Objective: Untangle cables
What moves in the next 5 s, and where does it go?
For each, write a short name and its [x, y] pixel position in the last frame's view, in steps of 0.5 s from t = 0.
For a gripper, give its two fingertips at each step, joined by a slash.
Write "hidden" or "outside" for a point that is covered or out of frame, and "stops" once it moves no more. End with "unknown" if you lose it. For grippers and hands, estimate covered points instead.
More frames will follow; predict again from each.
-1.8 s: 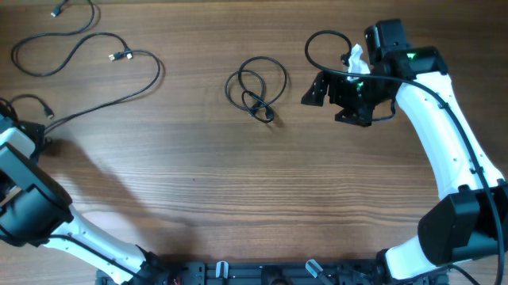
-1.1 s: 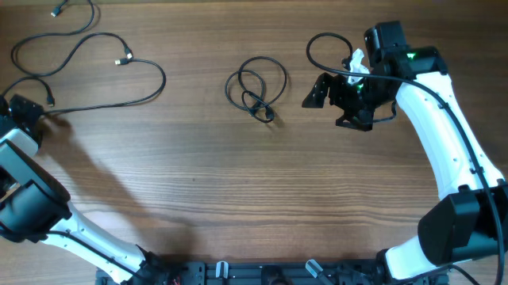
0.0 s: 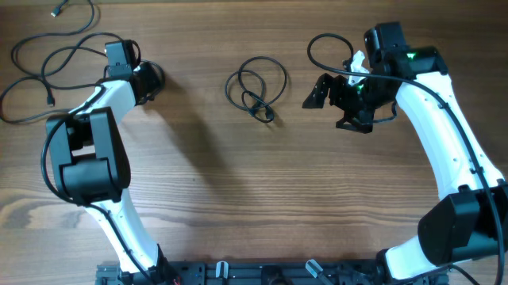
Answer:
black curly cable: [256, 92] [256, 92] [256, 92] [256, 92] [256, 92] [256, 92] [256, 92] [256, 92] [256, 92] [256, 92] [244, 102]
robot's left gripper: [149, 80]/[149, 80] [147, 94]/[147, 94] [147, 104]/[147, 104] [107, 101]/[142, 79] [107, 101]/[142, 80] [107, 101]/[142, 80] [107, 101]/[142, 80] [163, 96]/[188, 71] [139, 129]/[168, 102] [139, 129]/[168, 103] [178, 118]/[199, 92]
robot's right gripper: [305, 106]/[337, 124] [305, 106]/[337, 124] [305, 106]/[337, 124] [307, 103]/[339, 119] [288, 110]/[321, 119] [289, 109]/[324, 119] [292, 99]/[327, 110] [259, 108]/[291, 112] [241, 115]/[267, 98] [251, 121]/[253, 119] [224, 85]/[225, 85]

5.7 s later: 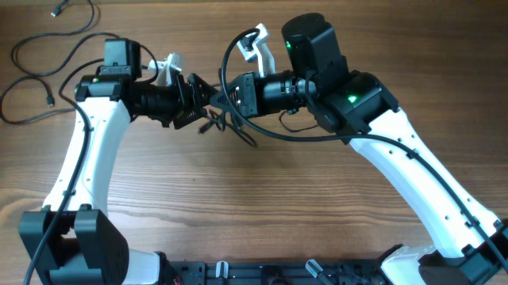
black curly cable: [227, 117] [270, 127] [266, 101] [266, 105] [265, 109] [265, 109] [261, 118] [216, 109] [152, 104] [90, 113] [87, 132]
robot's left gripper: [206, 111]/[221, 96] [175, 131]/[188, 122] [195, 124]/[222, 110] [224, 104]/[243, 104] [230, 76]/[257, 91] [253, 88]/[253, 89] [232, 97]/[232, 97] [210, 86]/[210, 86] [100, 65]/[100, 64] [7, 85]/[7, 84] [11, 124]/[11, 124]
robot's right gripper: [213, 101]/[213, 101] [229, 87]/[229, 87] [239, 16]/[240, 16] [260, 37]/[260, 37] [223, 36]/[223, 36] [242, 27]/[242, 27] [344, 55]/[347, 68] [350, 69]/[374, 100] [350, 74]/[376, 105] [350, 75]/[376, 105] [350, 78]/[377, 107]

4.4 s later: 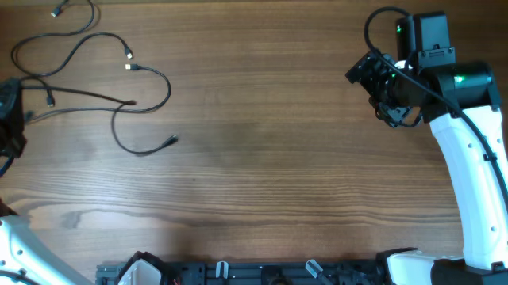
black curly cable: [91, 109] [86, 129] [94, 145] [98, 160] [89, 168] [87, 167] stops
robot's left gripper: [13, 82]/[13, 82] [20, 114]/[20, 113] [29, 148]/[29, 148] [47, 191]/[47, 187] [47, 203]/[41, 184] [6, 167]/outside [14, 154]/[17, 145] [24, 173]/[24, 173] outside [33, 152]/[33, 152] [4, 148]/[5, 146]
robot's right gripper: [350, 75]/[376, 105] [350, 78]/[377, 107] [347, 80]/[374, 108] [346, 81]/[372, 109] [346, 81]/[372, 109] [346, 81]/[372, 109] [345, 79]/[372, 107] [345, 79]/[372, 107] [345, 79]/[372, 107] stops

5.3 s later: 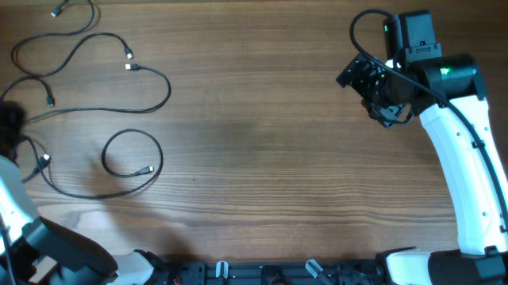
black curly cable: [83, 167] [83, 167] [83, 167] [83, 167] [83, 167] [83, 167] [83, 167] [79, 169] [76, 171] stops
robot's left gripper: [17, 113]/[19, 103] [151, 121]/[177, 97] [163, 130]/[197, 114] [131, 145]/[164, 125] [144, 154]/[171, 138] [153, 160]/[174, 147] [150, 151]/[166, 142] [153, 147]/[162, 142] [134, 154]/[141, 149] [124, 143]/[141, 130] [189, 116]/[225, 107]
robot's right gripper: [341, 80]/[369, 107] [338, 82]/[372, 111] [337, 87]/[371, 116] [336, 88]/[371, 116] [333, 83]/[370, 107] [333, 83]/[370, 107] [333, 83]/[370, 107] [334, 84]/[370, 108] [334, 87]/[371, 111] [334, 87]/[371, 111] [329, 92]/[366, 113]

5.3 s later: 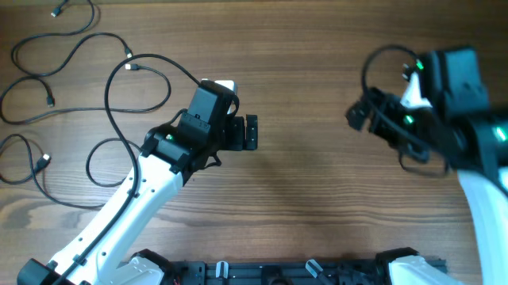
robot's right gripper: [350, 115]/[392, 137] [398, 168]/[444, 190] [397, 171]/[443, 193] [393, 148]/[440, 161] [368, 141]/[411, 136] [364, 142]/[406, 135] [363, 144]/[402, 140] [360, 147]/[401, 144] [361, 147]/[404, 143] stops

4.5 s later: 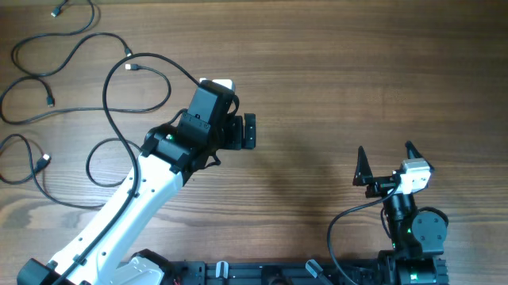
robot's left gripper: [211, 123]/[252, 125] [211, 123]/[252, 125] [209, 129]/[249, 131] [182, 157]/[222, 154] [165, 166]/[200, 160] [162, 166]/[196, 163] [151, 147]/[189, 151] [143, 152]/[181, 150] [137, 151]/[178, 151] stops

